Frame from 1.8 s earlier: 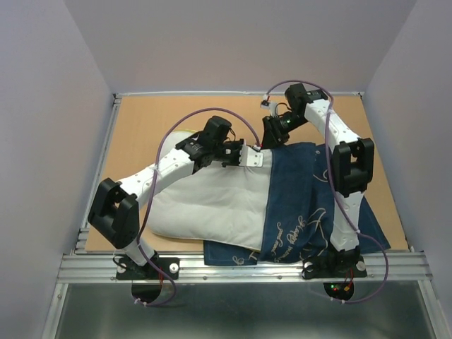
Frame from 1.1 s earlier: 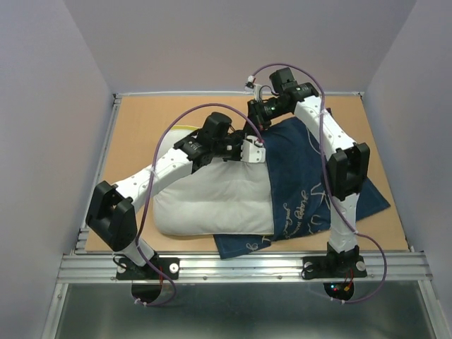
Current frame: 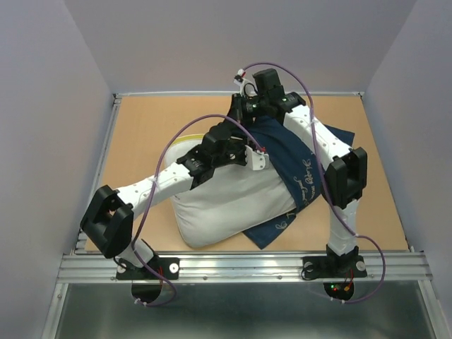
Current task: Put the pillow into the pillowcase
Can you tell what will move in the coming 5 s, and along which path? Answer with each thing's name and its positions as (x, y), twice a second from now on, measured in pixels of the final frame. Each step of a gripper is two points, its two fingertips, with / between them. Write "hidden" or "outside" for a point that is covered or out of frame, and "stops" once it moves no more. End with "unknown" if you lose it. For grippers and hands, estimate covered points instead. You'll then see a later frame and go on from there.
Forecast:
white pillow with yellow edge: (237, 181) (237, 185) (237, 186) (234, 180) (229, 163) (232, 156) (238, 153) (254, 145) (251, 151) (245, 158) (245, 158)
navy pillowcase with lettering: (295, 168) (292, 163) (289, 161) (273, 148) (264, 139) (272, 138) (283, 138) (311, 147) (311, 154) (304, 159) (305, 159)
left gripper: (248, 160)/(245, 153) (245, 162)/(234, 134) (260, 197)/(249, 159) (275, 213)/(270, 197) (279, 179)/(275, 171) (273, 163)/(273, 157) (266, 153)/(270, 148) (273, 153)/(279, 149) (258, 162)/(268, 148) (237, 170)/(249, 143) (212, 157)/(217, 130)
right gripper: (226, 122)/(231, 124) (270, 107)/(284, 111) (290, 150)/(303, 153) (282, 150)/(294, 151) (301, 140)/(312, 144) (297, 147)/(305, 152) (286, 158)/(290, 162) (281, 175)/(285, 180) (279, 162)/(288, 164) (274, 144)/(288, 142) (260, 144)/(272, 140)

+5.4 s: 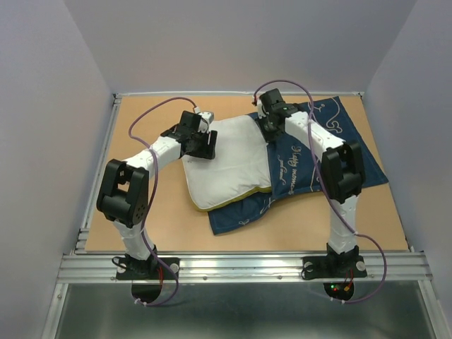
white pillow with yellow edge: (245, 158) (246, 166) (248, 174) (250, 183) (250, 186) (251, 188) (256, 194) (260, 200) stops
navy pillowcase with lettering: (305, 159) (307, 168) (309, 178) (311, 188) (310, 191) (310, 192) (322, 195) (332, 198) stops
left gripper: (211, 159)/(216, 132) (211, 156)/(218, 130) (212, 153)/(222, 127) (213, 149)/(226, 124) (215, 151)/(226, 137) (217, 155)/(227, 152) (233, 169)/(239, 163) (246, 182)/(249, 172) (247, 180)/(250, 171) stops
right gripper: (266, 141)/(271, 139) (267, 150)/(272, 149) (267, 162)/(272, 160) (268, 174)/(273, 172) (271, 166)/(279, 164) (275, 155)/(286, 152) (263, 145)/(278, 142) (254, 140)/(273, 137) (250, 138)/(265, 136) (240, 128)/(248, 128) (242, 132)/(256, 132)

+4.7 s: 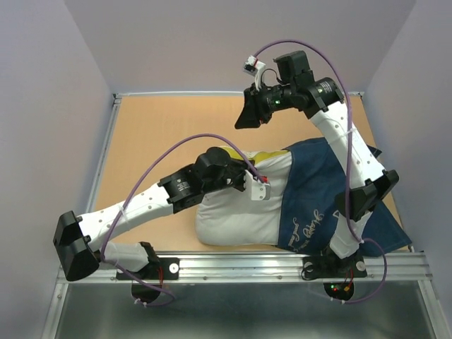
white pillow with yellow edge: (261, 197) (261, 200) (260, 202) (259, 196) (257, 190) (258, 191) (261, 196) (258, 191) (250, 176) (246, 161) (248, 156)
navy pillowcase with lettering: (332, 196) (329, 195) (326, 194) (314, 180) (298, 163) (291, 156) (290, 162) (283, 158) (268, 147) (261, 141) (264, 143)
left gripper: (247, 175)/(250, 165) (248, 180)/(251, 170) (248, 184)/(252, 175) (247, 181)/(250, 172) (246, 175)/(246, 166) (241, 176)/(240, 168) (255, 200)/(245, 163) (273, 211)/(260, 177) (287, 203)/(277, 185) (273, 189)/(274, 181) (264, 181)/(271, 177)
right gripper: (235, 128)/(253, 127) (245, 134)/(258, 134) (254, 141)/(262, 141) (244, 136)/(250, 137) (226, 133)/(232, 134) (212, 140)/(219, 141) (261, 127)/(272, 133) (270, 144)/(282, 149) (265, 144)/(279, 145) (285, 151)/(298, 155) (295, 169)/(306, 176)

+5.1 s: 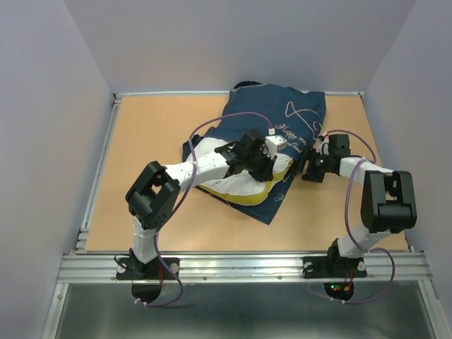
white pillow with yellow edge: (249, 156) (252, 151) (256, 138) (256, 150) (257, 155) (257, 156) (257, 157) (273, 146) (273, 152) (274, 148) (275, 144)
navy pillowcase with lettering: (265, 143) (266, 143) (268, 148) (268, 153) (268, 154) (268, 154) (268, 154) (275, 150) (272, 155) (270, 153) (267, 150)
left gripper: (265, 181)/(273, 177) (268, 172)/(275, 167) (276, 152)/(282, 148) (268, 172)/(280, 151) (206, 157)/(216, 132) (190, 146)/(200, 123) (193, 148)/(199, 139) (196, 165)/(202, 162) (194, 172)/(201, 168) stops
right gripper: (293, 172)/(304, 179) (288, 165)/(292, 169) (285, 179)/(287, 183) (282, 185)/(285, 190) (296, 171)/(305, 167) (238, 153)/(253, 166) (219, 156)/(231, 170) (249, 154)/(254, 156) (245, 151)/(259, 172) (249, 150)/(260, 165) (253, 148)/(261, 157)

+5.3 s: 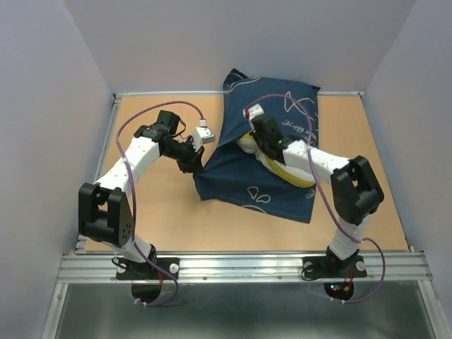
white pillow with yellow edge: (275, 141) (266, 149) (261, 153) (247, 171) (232, 179) (243, 180) (266, 184) (266, 184) (267, 178) (275, 168) (283, 163)
navy pillowcase with lettering: (266, 148) (258, 153) (255, 156) (251, 170) (258, 182) (267, 182) (288, 186) (288, 186) (288, 184) (290, 182) (292, 182)
left gripper: (196, 174)/(202, 170) (194, 163)/(201, 159) (194, 147)/(202, 142) (210, 155)/(219, 154) (213, 141)/(222, 140) (205, 158)/(214, 157) (214, 166)/(222, 164) (191, 164)/(198, 159) (191, 167)/(198, 162) (198, 172)/(205, 169) (210, 168)/(213, 163)
right gripper: (256, 147)/(261, 152) (257, 155)/(264, 160) (268, 158)/(275, 162) (258, 180)/(267, 180) (251, 188)/(264, 182) (269, 174)/(282, 168) (255, 164)/(266, 162) (214, 167)/(226, 181) (216, 167)/(225, 175) (239, 152)/(244, 151) (249, 142)/(254, 143)

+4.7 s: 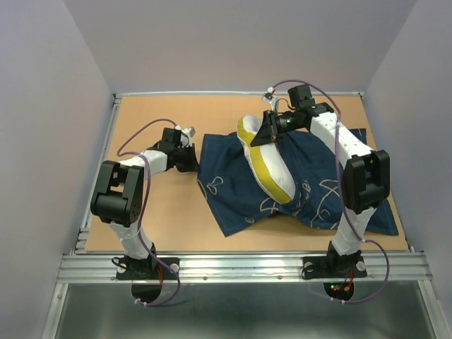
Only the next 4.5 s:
white pillow with yellow edge: (285, 165) (282, 161) (281, 155) (281, 155) (265, 149) (248, 156) (235, 155) (231, 149) stops
navy pillowcase with lettering: (294, 182) (291, 182) (292, 178) (292, 177) (252, 167) (238, 169) (227, 167) (224, 165) stops
left gripper: (195, 171)/(199, 167) (222, 165)/(225, 160) (247, 165)/(250, 159) (247, 161)/(250, 155) (208, 159)/(214, 155) (191, 159)/(198, 157) (183, 158)/(191, 156) (176, 157)/(184, 156) (175, 156)/(184, 154) (181, 152)/(191, 151)
right gripper: (251, 145)/(256, 145) (248, 140)/(253, 141) (246, 131)/(251, 131) (249, 131)/(254, 131) (257, 136)/(262, 138) (231, 153)/(236, 154) (222, 148)/(228, 149) (229, 138)/(235, 140) stops

